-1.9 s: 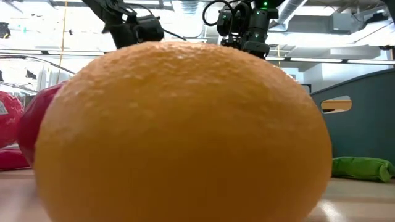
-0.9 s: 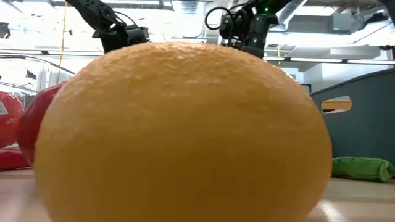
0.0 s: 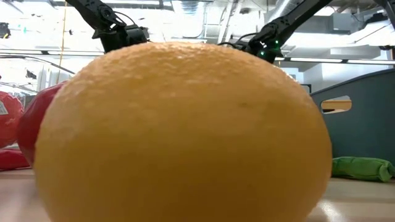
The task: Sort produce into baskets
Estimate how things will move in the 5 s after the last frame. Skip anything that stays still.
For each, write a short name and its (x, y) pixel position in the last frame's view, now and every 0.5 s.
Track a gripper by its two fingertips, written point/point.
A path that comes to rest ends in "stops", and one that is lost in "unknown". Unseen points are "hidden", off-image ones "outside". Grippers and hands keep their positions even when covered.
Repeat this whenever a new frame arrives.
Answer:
robot's left gripper: (129, 98)/(133, 100) (129, 98)/(133, 100) (130, 98)/(134, 100) (130, 98)/(134, 100) (130, 98)/(134, 100) (131, 99)/(135, 101) (130, 102)/(134, 104) (139, 99)/(142, 101) (153, 83)/(154, 84) (156, 81)/(157, 82) (158, 80)/(158, 81)
robot's right gripper: (240, 118)/(242, 117) (245, 127)/(247, 125) (244, 144)/(246, 142) (248, 144)/(249, 143) (248, 141)/(249, 141) (241, 118)/(241, 119) (262, 105)/(261, 106) (282, 98)/(281, 99) (283, 97)/(281, 99) (283, 97)/(279, 100) (245, 109)/(244, 109)

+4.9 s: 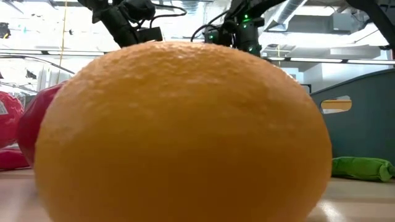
robot's left gripper: (158, 80)/(158, 81) (157, 80)/(157, 81) (157, 80)/(157, 81) (157, 80)/(158, 81) (157, 80)/(158, 81) (157, 80)/(158, 81) (157, 80)/(158, 81) (157, 80)/(158, 81) (157, 80)/(158, 81) (161, 77)/(161, 78) (177, 63)/(179, 60)
robot's right gripper: (258, 106)/(255, 107) (232, 118)/(240, 119) (228, 127)/(237, 128) (230, 135)/(240, 136) (227, 143)/(236, 143) (231, 146)/(236, 146) (237, 134)/(239, 134) (240, 107)/(241, 107) (277, 83)/(277, 84) (326, 96)/(325, 96) (328, 98)/(323, 98)

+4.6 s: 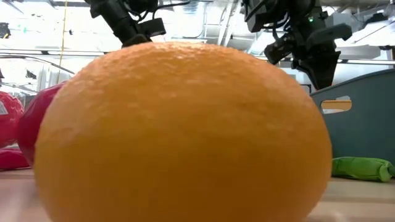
robot's left gripper: (163, 76)/(161, 77) (180, 59)/(183, 55) (194, 65)/(202, 56) (206, 83)/(216, 72) (207, 82)/(216, 72) (206, 83)/(216, 73) (206, 83)/(216, 73) (206, 84)/(216, 73) (194, 94)/(209, 80) (196, 75)/(210, 61) (171, 88)/(190, 79)
robot's right gripper: (327, 97)/(325, 97) (328, 98)/(322, 98) (298, 81)/(293, 84) (228, 15)/(227, 21) (230, 25)/(229, 30) (250, 43)/(249, 48) (250, 43)/(249, 48) (250, 43)/(249, 48) (250, 43)/(249, 48) (251, 43)/(250, 48) (253, 45)/(252, 50)

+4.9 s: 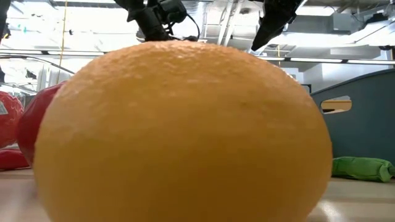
robot's left gripper: (172, 85)/(191, 76) (178, 96)/(197, 86) (189, 124)/(209, 114) (192, 125)/(211, 115) (195, 124)/(214, 114) (197, 128)/(216, 119) (201, 138)/(220, 129) (206, 135)/(225, 125) (199, 140)/(218, 131) (205, 132)/(224, 123) (205, 118)/(223, 110)

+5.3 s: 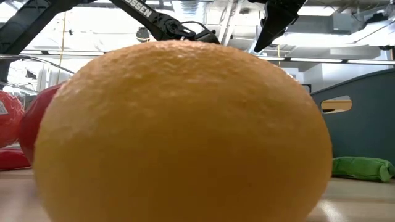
robot's left gripper: (204, 117)/(223, 110) (201, 123)/(221, 115) (204, 120)/(223, 112) (203, 120)/(222, 111) (203, 119)/(222, 111) (204, 119)/(223, 111) (203, 119)/(222, 110) (209, 128)/(228, 118) (217, 126)/(236, 117) (230, 97)/(246, 95) (221, 104)/(229, 107)
robot's right gripper: (256, 47)/(255, 52) (256, 47)/(255, 52) (256, 47)/(255, 52) (256, 47)/(255, 52) (256, 47)/(255, 52) (256, 47)/(255, 52) (256, 47)/(255, 52) (259, 49)/(257, 53) (261, 55)/(260, 58) (265, 64)/(266, 66) (266, 64)/(267, 66)

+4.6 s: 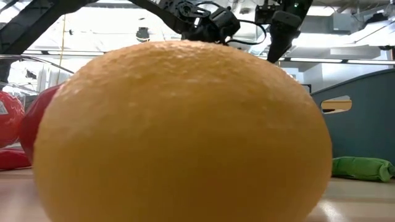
robot's left gripper: (229, 96)/(242, 96) (220, 108)/(227, 110) (224, 119)/(228, 125) (231, 111)/(235, 118) (226, 117)/(230, 122) (225, 118)/(230, 122) (226, 118)/(231, 121) (225, 130)/(231, 135) (225, 132)/(229, 138) (219, 108)/(222, 110) (186, 78)/(189, 74)

